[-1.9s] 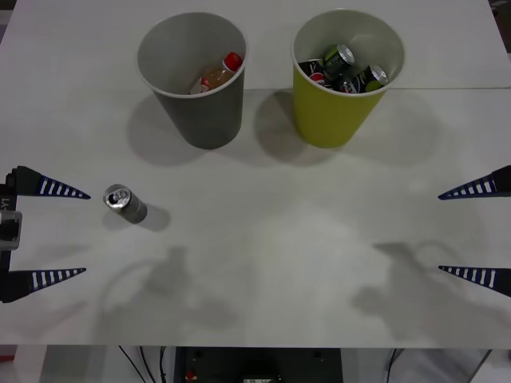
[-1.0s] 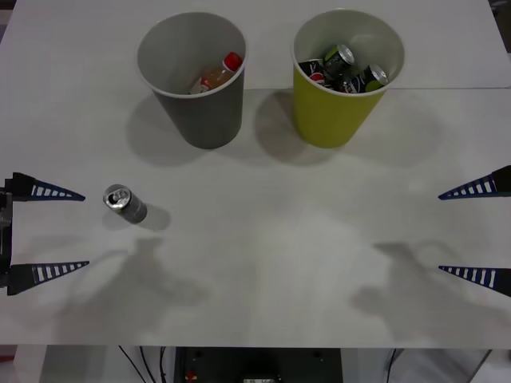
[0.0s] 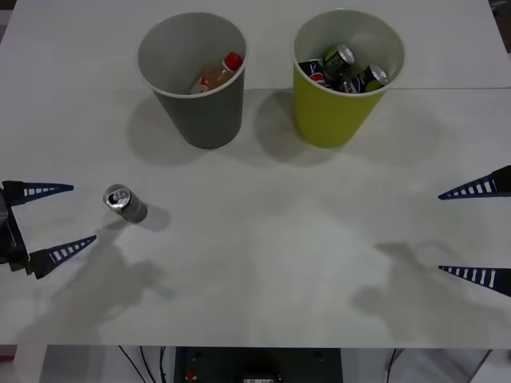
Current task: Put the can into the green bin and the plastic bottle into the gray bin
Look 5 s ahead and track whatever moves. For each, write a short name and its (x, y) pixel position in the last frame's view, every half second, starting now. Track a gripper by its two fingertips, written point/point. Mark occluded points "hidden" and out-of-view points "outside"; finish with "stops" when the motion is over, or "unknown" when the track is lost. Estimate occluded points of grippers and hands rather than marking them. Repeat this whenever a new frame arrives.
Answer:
dark Pepsi can: (125, 204) (125, 204) (125, 204) (125, 204) (125, 204) (125, 204) (125, 204) (127, 205) (130, 199) (132, 190) (138, 174)
robot's left gripper: (92, 238)/(71, 192) (104, 238)/(80, 197) (120, 236)/(92, 202) (131, 227)/(101, 197) (143, 222)/(113, 194) (152, 215)/(121, 187) (156, 211)/(128, 187) (143, 201)/(139, 197) (143, 196)/(141, 194) (146, 190)/(145, 188) (153, 183)/(152, 180)

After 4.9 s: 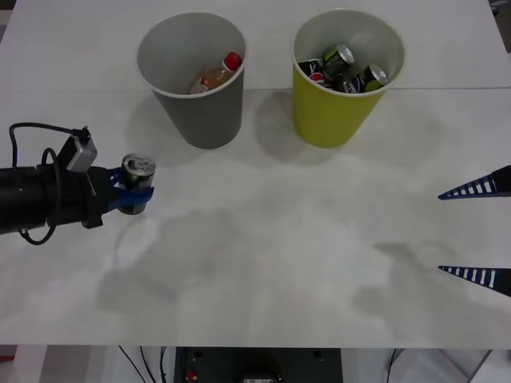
dark Pepsi can: (136, 184) (146, 149) (162, 115) (218, 79) (274, 44) (319, 32) (347, 31) (363, 21) (358, 34) (344, 58) (335, 72)
robot's left gripper: (151, 185)/(149, 182) (159, 169)/(157, 166) (175, 120)/(173, 117) (221, 68)/(219, 65) (286, 20)/(283, 16) (330, 30)/(327, 25) (353, 28)/(350, 25) (373, 8)/(369, 6) (380, 8)/(376, 6) (383, 9)/outside (366, 25)/outside

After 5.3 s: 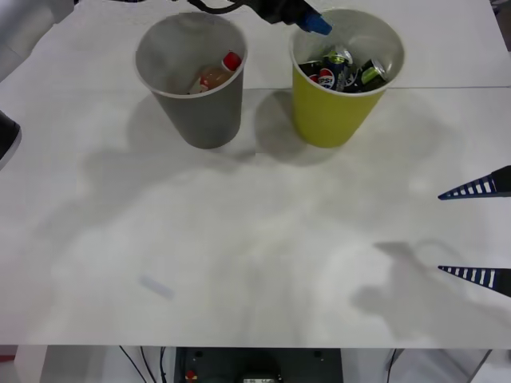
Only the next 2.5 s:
robot's left gripper: (321, 23)/outside (235, 24)/outside (170, 85)/(152, 38) (132, 145)/(127, 85) (98, 200)/(99, 135) (78, 235)/(83, 170)

